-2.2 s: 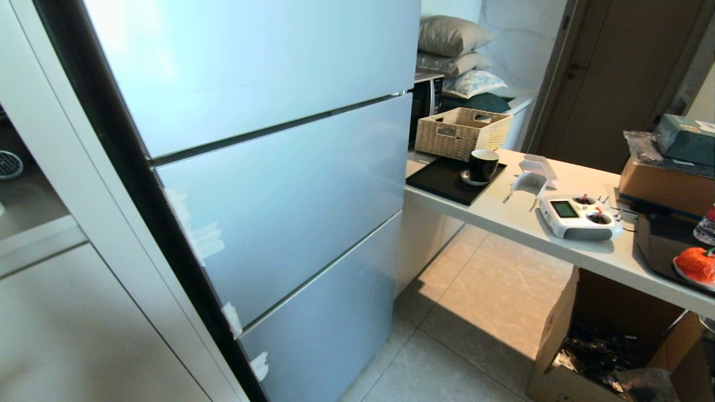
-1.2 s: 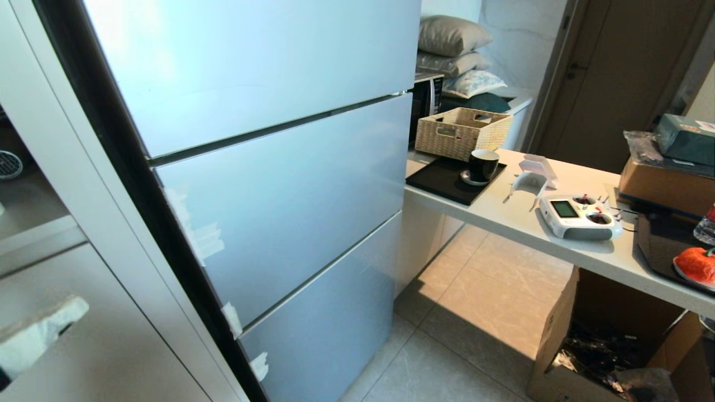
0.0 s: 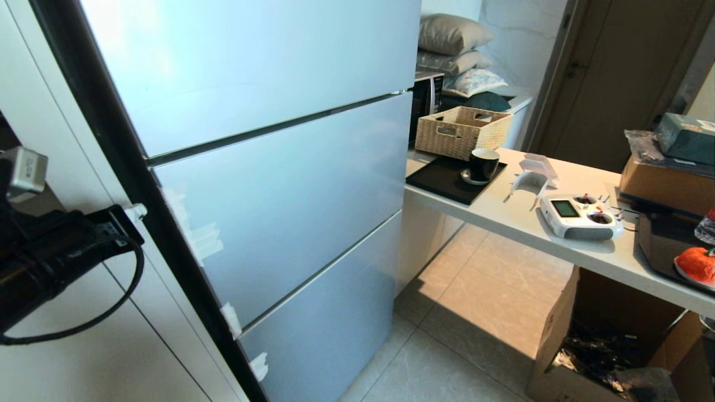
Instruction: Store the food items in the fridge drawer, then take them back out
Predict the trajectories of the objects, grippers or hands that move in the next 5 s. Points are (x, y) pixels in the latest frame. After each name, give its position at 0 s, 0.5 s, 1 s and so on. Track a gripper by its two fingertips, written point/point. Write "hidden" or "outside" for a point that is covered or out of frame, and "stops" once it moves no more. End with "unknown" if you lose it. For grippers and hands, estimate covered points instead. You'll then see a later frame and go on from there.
silver fridge door: (304, 199) (304, 199) (304, 199) (304, 199) (304, 199) (304, 199) (307, 202) (337, 208) (412, 210) (487, 213) (523, 195)
robot's left gripper: (136, 201)/(138, 201) (143, 196)/(146, 195) (158, 196)/(161, 195) (170, 200)/(172, 199) (171, 200)/(173, 199) (171, 201)/(173, 201) (184, 205)/(186, 205) (211, 223)/(213, 223) (245, 267)/(246, 267) (188, 256)/(189, 257) (61, 304)/(64, 305)

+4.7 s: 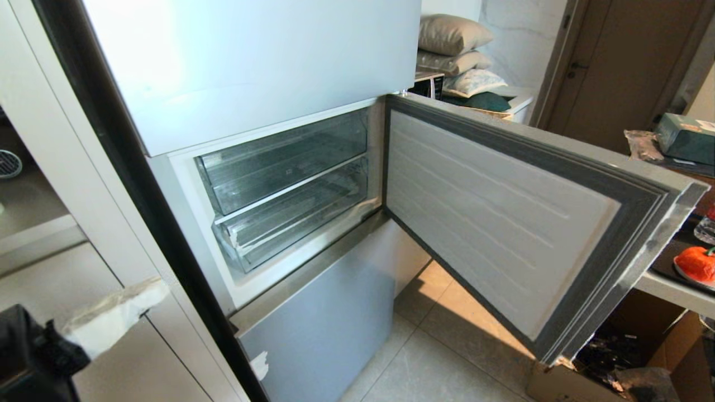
silver fridge door: (512, 214) (527, 188) (527, 192) (525, 199) (521, 204) (519, 206) (518, 207) (530, 210) (620, 233) (691, 257) (711, 266)
clear plastic fridge drawer: (292, 211) (292, 211) (292, 211) (292, 211) (292, 211) (292, 211) (292, 211) (303, 210) (387, 204) (480, 211) (543, 221)
robot's left gripper: (157, 264)/(159, 265) (18, 318)/(21, 319) outside outside outside stops

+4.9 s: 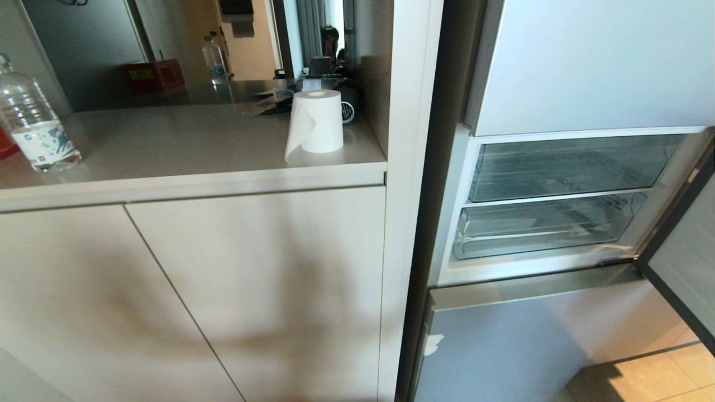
silver fridge door: (711, 266) (711, 266) (711, 266) (711, 266) (711, 266) (711, 263) (712, 258) (713, 249) (713, 238) stops
robot's right gripper: outside outside outside outside outside outside outside outside (646, 238)/(648, 238) (540, 292)/(541, 291) (500, 271)/(502, 271)

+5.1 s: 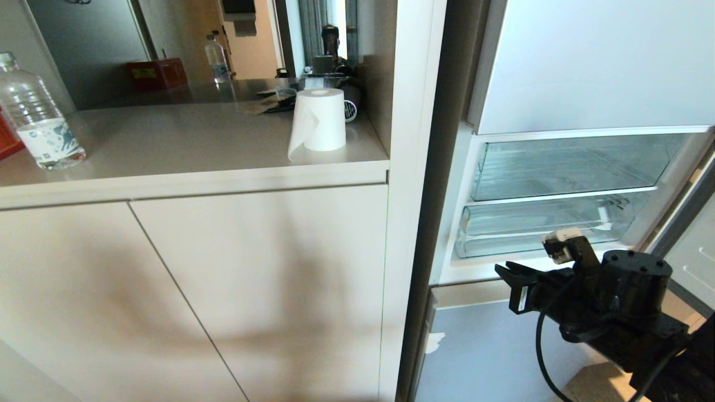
robot's right gripper: (496, 265)/(506, 262) (474, 257)/(505, 251) (469, 238)/(508, 232) (462, 235)/(503, 229) (457, 231)/(498, 227) (457, 226)/(497, 224) (461, 224)/(488, 222) (467, 225)/(468, 224) (472, 234)/(473, 234) (483, 243)/(492, 243) (467, 234)/(495, 233)

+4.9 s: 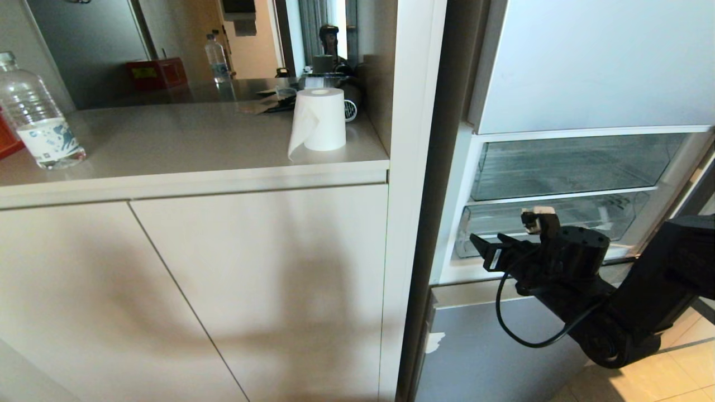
clear plastic fridge drawer: (543, 221) (543, 221) (543, 221) (543, 221) (543, 221) (546, 223) (560, 236) (564, 240) (564, 240) (564, 240) (569, 246)
robot's right gripper: (470, 234)/(497, 233) (462, 229)/(496, 227) (458, 224)/(495, 222) (459, 222)/(486, 220) (464, 223)/(465, 223) (467, 227)/(468, 227) (488, 252)/(493, 251) (531, 264)/(563, 261) (554, 235)/(607, 235) (527, 222)/(579, 217) (523, 237)/(574, 228)

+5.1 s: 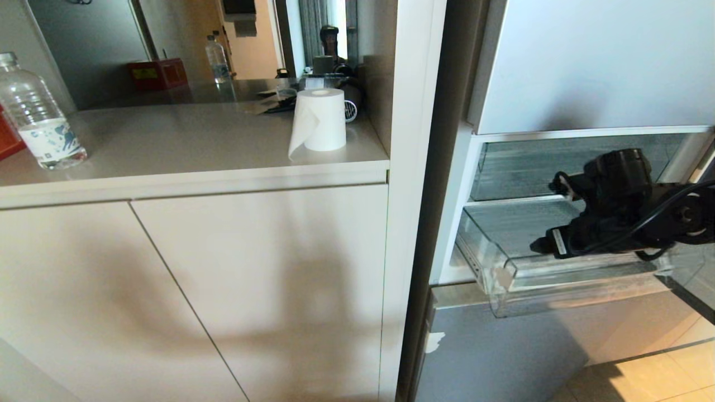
silver fridge door: (713, 243) (713, 243) (713, 243) (713, 243) (713, 243) (713, 243) (697, 237) (681, 230) (665, 223) (585, 198) (516, 185)
clear plastic fridge drawer: (572, 249) (588, 265) (588, 265) (588, 265) (588, 265) (588, 265) (550, 257) (509, 248) (468, 240) (372, 233) (314, 237)
robot's right gripper: (531, 244)/(583, 235) (560, 254)/(620, 246) (582, 252)/(649, 245) (661, 254)/(711, 251) outside outside outside outside outside outside outside

